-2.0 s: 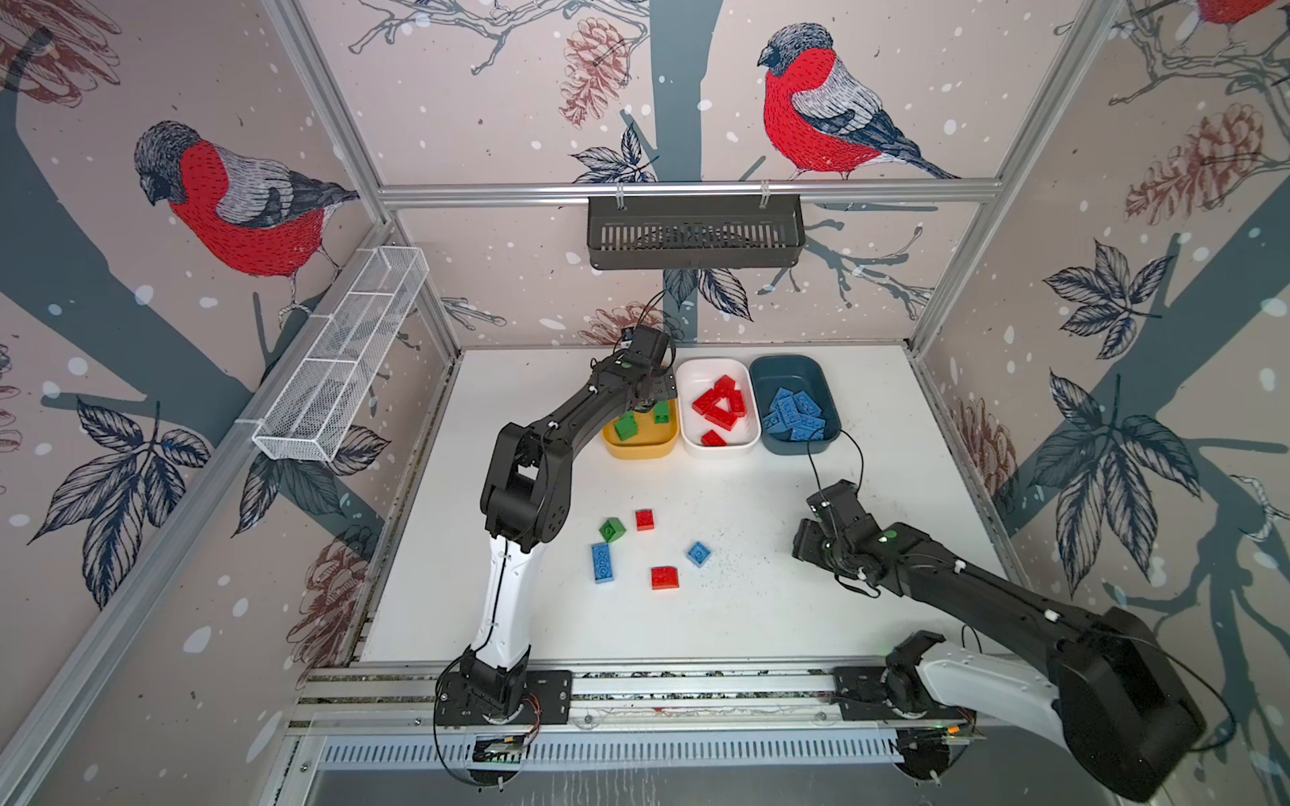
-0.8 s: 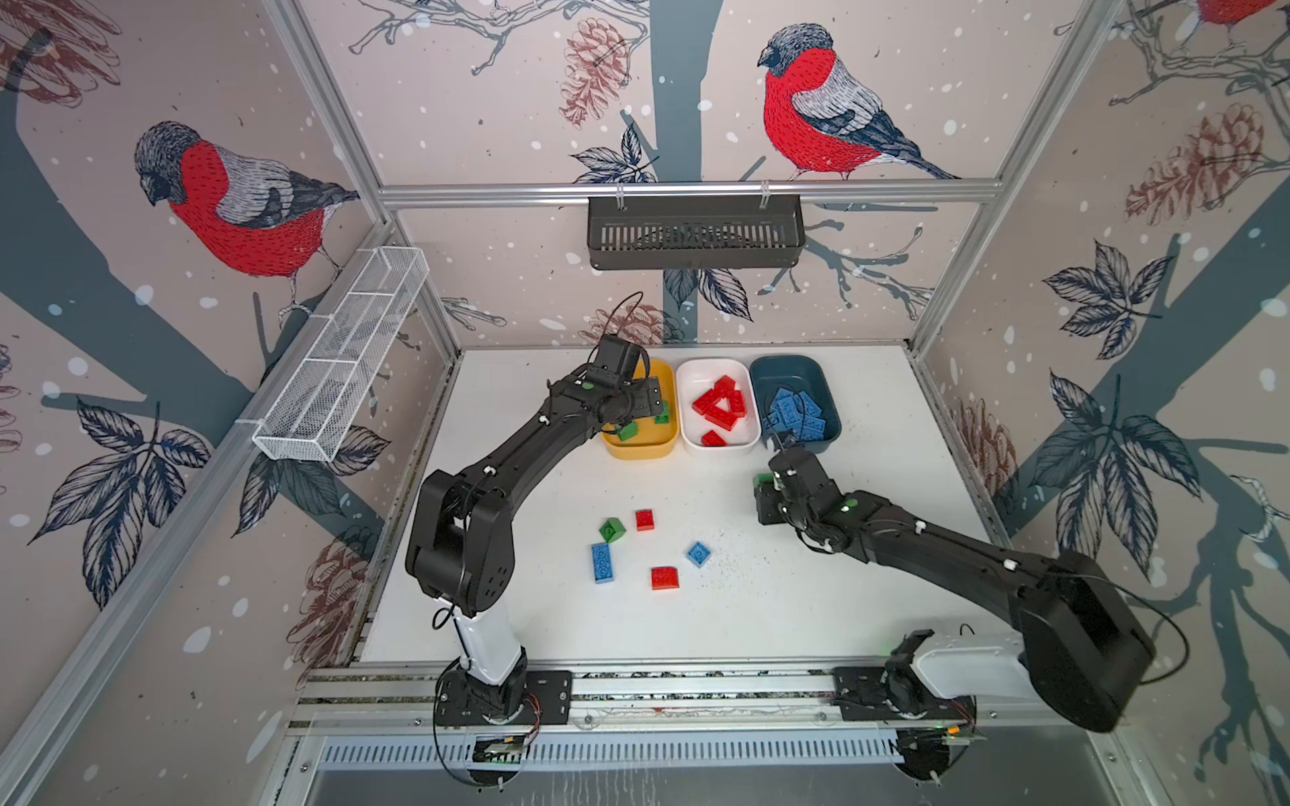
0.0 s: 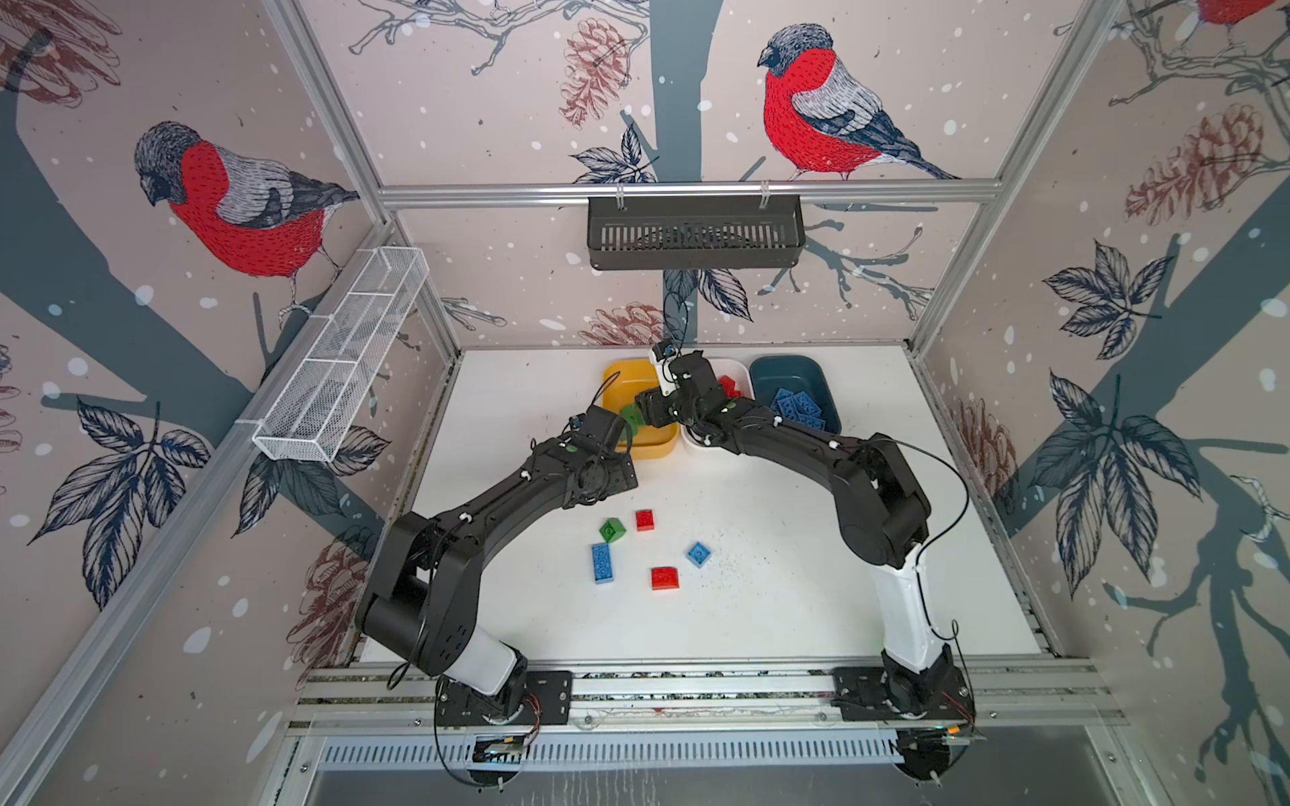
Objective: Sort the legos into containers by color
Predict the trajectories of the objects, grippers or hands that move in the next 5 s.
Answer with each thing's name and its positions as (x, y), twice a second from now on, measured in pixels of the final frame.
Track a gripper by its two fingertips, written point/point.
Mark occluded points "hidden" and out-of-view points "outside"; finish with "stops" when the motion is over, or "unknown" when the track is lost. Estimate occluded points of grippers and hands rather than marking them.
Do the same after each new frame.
small red lego brick: (645, 520) (645, 520) hidden hidden hidden hidden hidden hidden hidden hidden (691, 385)
robot's left gripper: (581, 490)/(626, 476) (625, 503)/(660, 498) (633, 519)/(661, 518) (636, 521)/(655, 520) (665, 481)/(681, 479) (702, 411)/(718, 410) (697, 390)/(712, 389) (690, 378)/(723, 375) (684, 380)/(725, 375) (652, 386)/(695, 379) (633, 392)/(675, 381)
robot's right gripper: (635, 398)/(661, 389) (685, 410)/(730, 402) (764, 414)/(814, 426) (787, 419)/(837, 435) (792, 420)/(839, 438) (796, 427)/(844, 446) (805, 436)/(853, 456) (768, 470)/(815, 470) (727, 513)/(768, 497) (694, 567)/(726, 539) (685, 567)/(707, 544)

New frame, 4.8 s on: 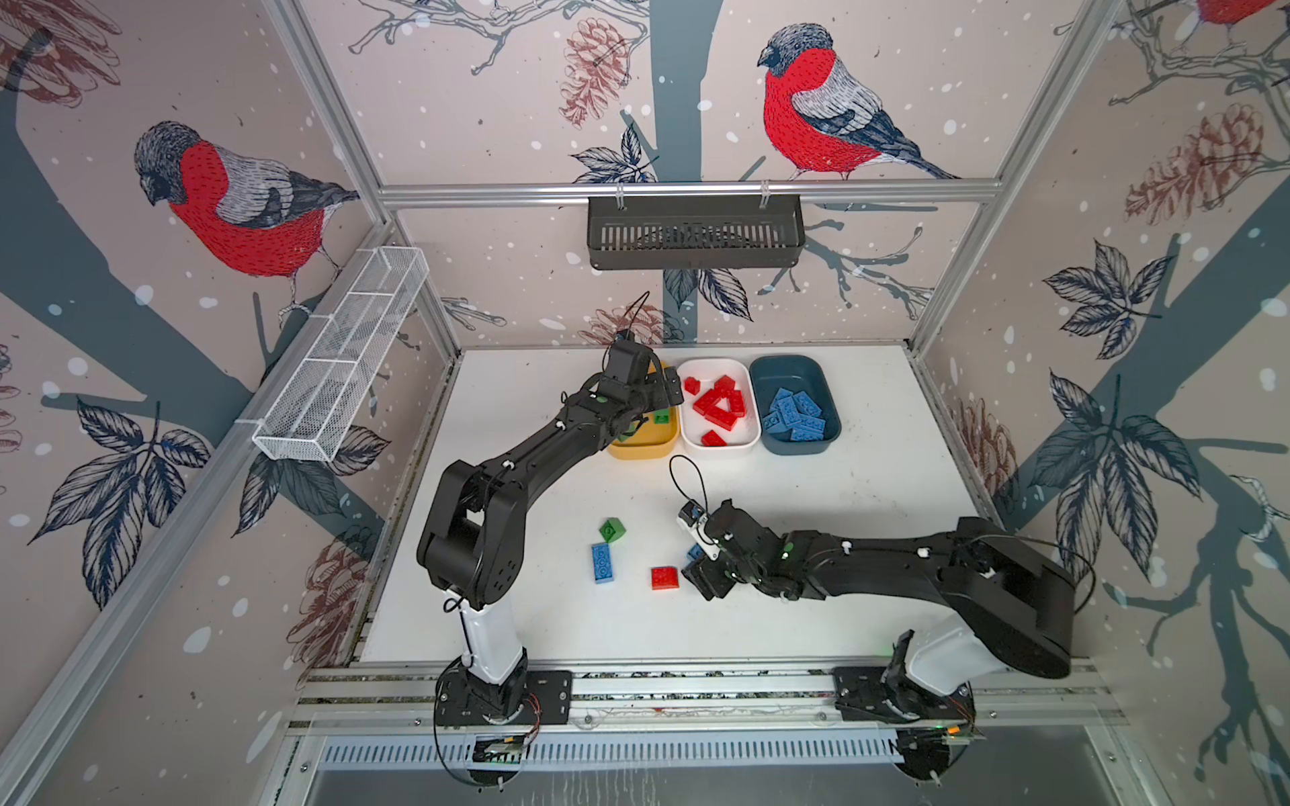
small blue lego brick: (697, 552) (698, 552) (715, 536) (752, 492) hidden hidden hidden hidden hidden hidden hidden
robot's left gripper: (637, 391)/(679, 381) (632, 394)/(674, 381) (629, 394)/(671, 382) (625, 397)/(666, 383) (613, 413)/(656, 398) (585, 465)/(629, 447) (569, 500)/(614, 482) (573, 543)/(620, 530) (591, 572)/(620, 567) (598, 568)/(612, 565) (644, 510)/(660, 508)
robot's right gripper: (684, 573)/(709, 545) (690, 563)/(707, 546) (704, 548)/(717, 537) (763, 470)/(779, 467) (807, 414)/(822, 415) (780, 387)/(795, 388) (759, 381)/(787, 383) (751, 384)/(793, 387) (762, 384)/(805, 389) (764, 386)/(808, 391) (779, 392)/(824, 400)

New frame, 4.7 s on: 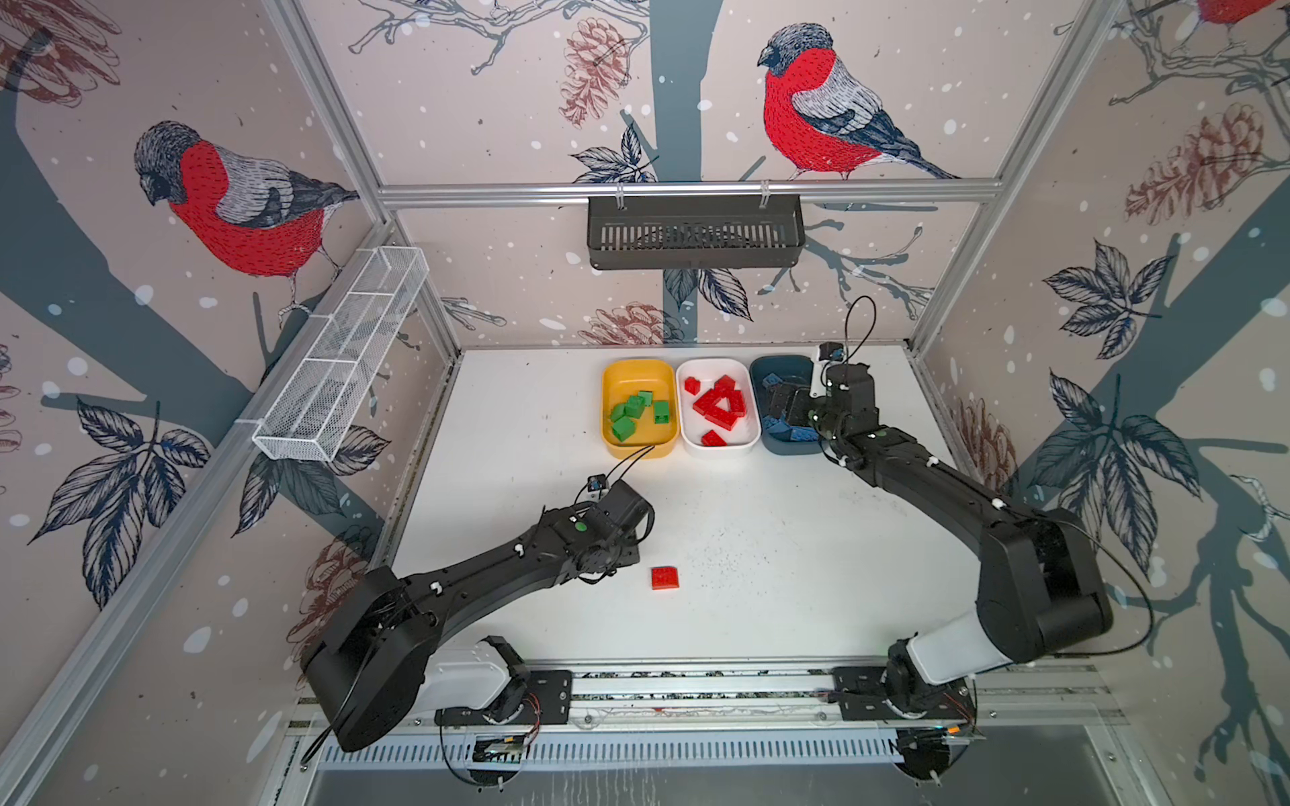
robot's left gripper: (609, 548)/(626, 545) (676, 478)/(691, 478) (755, 410)/(770, 411) (776, 382)/(802, 384) (752, 387)/(794, 393) (672, 451)/(719, 452) (604, 525)/(649, 519) (594, 515)/(640, 518) (619, 529)/(650, 537) (631, 530)/(646, 533) (635, 462)/(651, 461)
robot's right gripper: (769, 388)/(813, 393) (789, 400)/(835, 409) (826, 417)/(874, 433) (840, 417)/(887, 437) (843, 422)/(886, 448) (778, 433)/(820, 444) (758, 430)/(802, 438) stops

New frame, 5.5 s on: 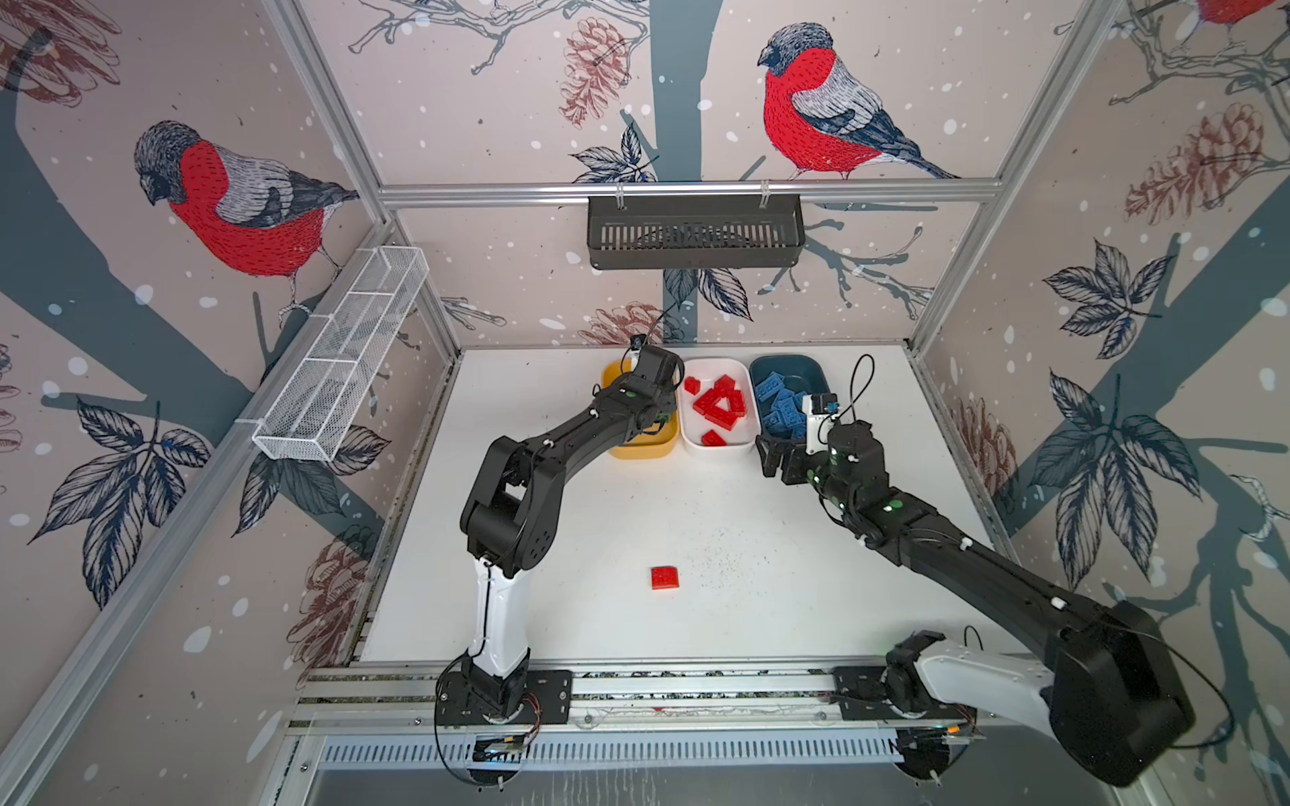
wide red lego brick: (663, 576) (663, 576) (663, 576) (663, 576) (663, 576) (680, 535) (713, 451) (714, 401) (695, 401) stops
robot's left gripper: (644, 390)/(659, 388) (637, 380)/(666, 376) (611, 384)/(655, 376) (562, 409)/(606, 391) (547, 415)/(590, 394) (548, 416)/(590, 394) (536, 418)/(579, 394) (522, 434)/(564, 408) (513, 444)/(554, 416) (475, 464)/(515, 433) (468, 473)/(513, 450)
robot's right gripper: (757, 439)/(803, 436) (738, 472)/(781, 453) (697, 543)/(721, 496) (672, 593)/(674, 543) (659, 589)/(658, 570) (670, 560)/(672, 542) (710, 449)/(720, 437) (703, 393)/(715, 388) (696, 396)/(727, 382) (832, 429)/(883, 434) (866, 452)/(917, 468)

